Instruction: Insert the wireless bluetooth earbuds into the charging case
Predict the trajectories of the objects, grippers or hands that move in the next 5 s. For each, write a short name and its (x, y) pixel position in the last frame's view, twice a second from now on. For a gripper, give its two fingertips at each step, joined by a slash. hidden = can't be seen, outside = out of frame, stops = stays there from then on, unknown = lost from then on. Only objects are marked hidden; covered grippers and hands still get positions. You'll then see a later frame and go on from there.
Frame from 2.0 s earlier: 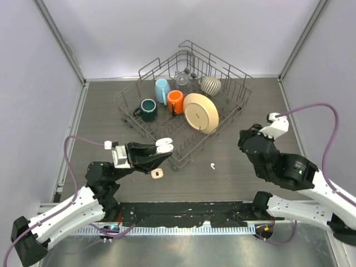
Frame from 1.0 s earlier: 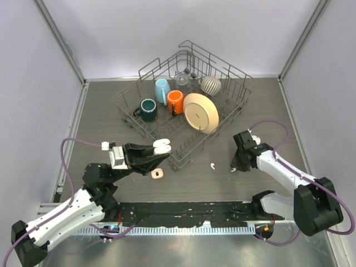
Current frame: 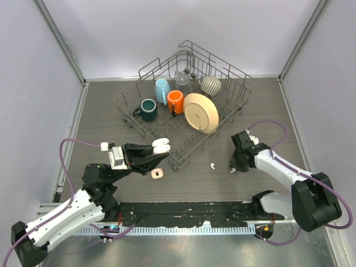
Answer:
white earbud: (233, 170) (230, 166) (217, 146) hidden hidden hidden hidden hidden hidden hidden hidden
robot's right gripper: (232, 167)/(237, 169) (233, 168)/(237, 169) (219, 139)/(222, 140) (180, 141)/(185, 139) (174, 138)/(179, 136) (169, 140)/(174, 137) (168, 139)/(173, 137) (167, 142)/(171, 139) (170, 140)/(174, 138) stops

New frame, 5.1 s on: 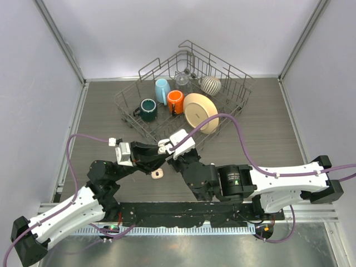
white charging case: (165, 146) (165, 147) (165, 147) (165, 147) (163, 145) (161, 143) (160, 142) stops
robot's left gripper: (170, 147)/(172, 153) (170, 147)/(172, 152) (170, 147)/(172, 152) (169, 146)/(171, 151) (168, 145)/(170, 150) (166, 143)/(169, 148) (166, 142)/(168, 148) stops
robot's right gripper: (170, 142)/(175, 139) (169, 142)/(174, 139) (169, 144)/(173, 141) (168, 146)/(172, 142) (167, 147)/(172, 143) (162, 142)/(176, 133) (163, 138)/(179, 130) (168, 133)/(182, 130) (158, 145)/(169, 144) (159, 144)/(163, 145) (159, 144)/(163, 145)

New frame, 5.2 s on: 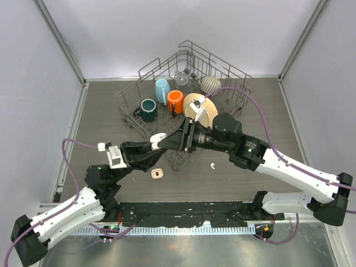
white charging case: (159, 141) (160, 142) (161, 143) (157, 145) stops
robot's left gripper: (165, 141)/(167, 146) (167, 142)/(169, 147) (168, 143)/(170, 149) (162, 145)/(165, 151) stops
robot's right gripper: (159, 144)/(164, 144) (161, 144)/(167, 144) (163, 141)/(172, 140) (199, 131)/(209, 133) (212, 162)/(222, 162) (215, 163)/(226, 164) (214, 162)/(222, 162) (210, 163)/(217, 163) (210, 162)/(216, 162) (209, 162)/(215, 162) (211, 165)/(217, 165)

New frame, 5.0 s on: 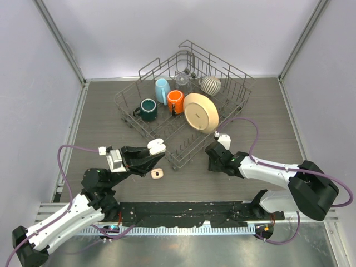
white charging case: (156, 146) (156, 146) (157, 146) (159, 145) (162, 143) stops
robot's left gripper: (162, 147)/(165, 152) (162, 147)/(165, 152) (162, 147)/(164, 152) (164, 145)/(167, 150) (168, 144)/(171, 149) stops
robot's right gripper: (211, 165)/(217, 165) (212, 165)/(216, 165) (215, 164)/(218, 164) (216, 136)/(219, 137) (182, 128)/(184, 126) (161, 140)/(164, 138) (159, 141)/(163, 138) (159, 138)/(163, 136) (158, 139)/(162, 137) (159, 141)/(163, 138) (161, 141)/(165, 139)

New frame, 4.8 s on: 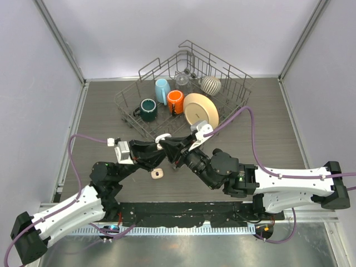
robot's right gripper: (161, 141)/(164, 139) (162, 141)/(165, 139) (161, 140)/(164, 138) (160, 140)/(164, 137) (159, 140)/(163, 137) (160, 138)/(163, 136) (155, 140)/(159, 137) (157, 140)/(160, 138) (159, 142)/(163, 140) (158, 142)/(167, 137) (166, 128)/(178, 123)

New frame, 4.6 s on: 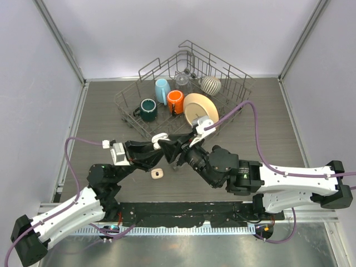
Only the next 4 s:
white charging case: (161, 141) (163, 146) (166, 151) (175, 161) (188, 177) (206, 182) (225, 182) stops
robot's left gripper: (166, 141)/(168, 147) (167, 146)/(169, 152) (171, 151)/(172, 157) (173, 149)/(175, 155) (190, 183)/(191, 188) (218, 182)/(220, 184) (224, 185)/(227, 187) (222, 179)/(231, 184) (220, 168)/(231, 175)
robot's right gripper: (159, 140)/(169, 135) (167, 120)/(179, 117) (160, 132)/(168, 130) (180, 143)/(186, 141) (228, 135)/(236, 139) (231, 135)/(240, 140) (260, 130)/(267, 137) (262, 130)/(269, 137) (264, 132)/(272, 139)

